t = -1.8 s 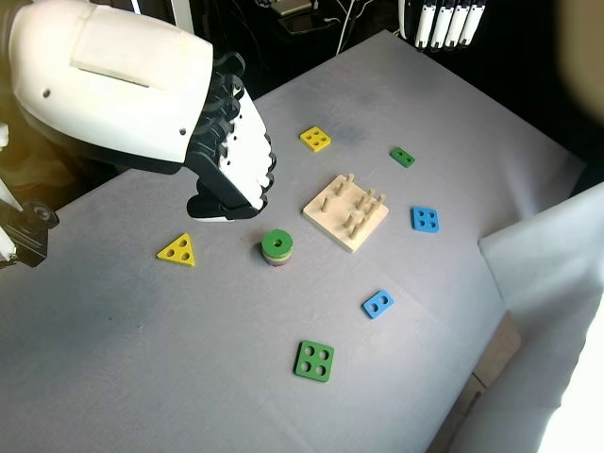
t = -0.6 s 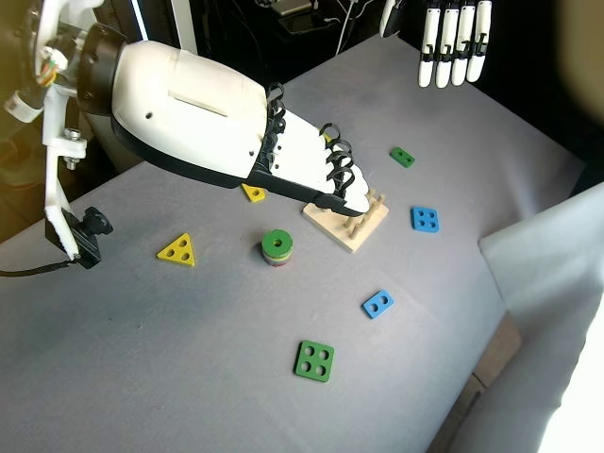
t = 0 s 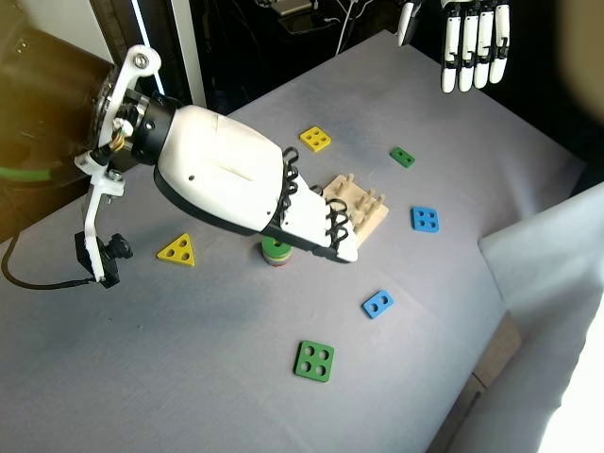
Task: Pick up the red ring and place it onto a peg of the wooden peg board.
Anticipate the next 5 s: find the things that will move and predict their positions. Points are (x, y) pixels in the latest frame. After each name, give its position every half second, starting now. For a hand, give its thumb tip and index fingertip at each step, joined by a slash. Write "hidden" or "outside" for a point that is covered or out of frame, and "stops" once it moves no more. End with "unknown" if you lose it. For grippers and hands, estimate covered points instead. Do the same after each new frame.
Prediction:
left robot hand: (277, 224)/(353, 259) (283, 236)/(357, 267) (288, 250)/(364, 284) (286, 252)/(362, 289) (284, 254)/(359, 294) (281, 255)/(356, 297) (276, 254)/(354, 298) (270, 250)/(357, 297) (257, 240)/(359, 283) (250, 236)/(359, 275) (247, 237)/(358, 274)

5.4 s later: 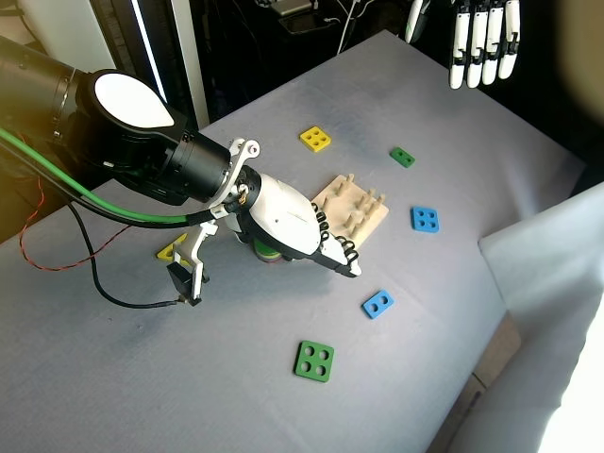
stack of coloured rings: (269, 245) (269, 245) (286, 228) (304, 204) (319, 194) (330, 189) stops
left robot hand: (243, 238)/(357, 274) (243, 238)/(357, 274) (261, 221)/(384, 255) (278, 200)/(410, 214) (294, 193)/(428, 192) (305, 190)/(439, 178) (306, 190)/(431, 171) (306, 191)/(430, 172) (306, 192)/(428, 174) (305, 193)/(427, 177) (303, 192)/(423, 179)

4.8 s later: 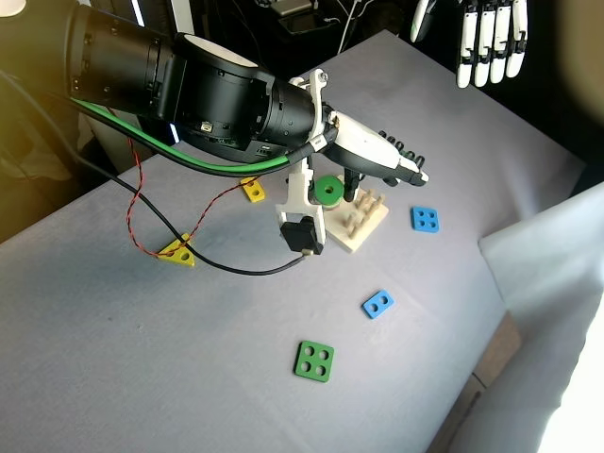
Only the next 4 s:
stack of coloured rings: (328, 193) (325, 191) (323, 191) (323, 192) (322, 194) (321, 198) stops
left robot hand: (304, 193)/(425, 180) (301, 191)/(419, 176) (299, 190)/(416, 174) (298, 190)/(414, 174) (297, 189)/(417, 175) (297, 184)/(425, 179) (296, 178)/(433, 182) (284, 157)/(407, 177) (269, 132)/(374, 169)

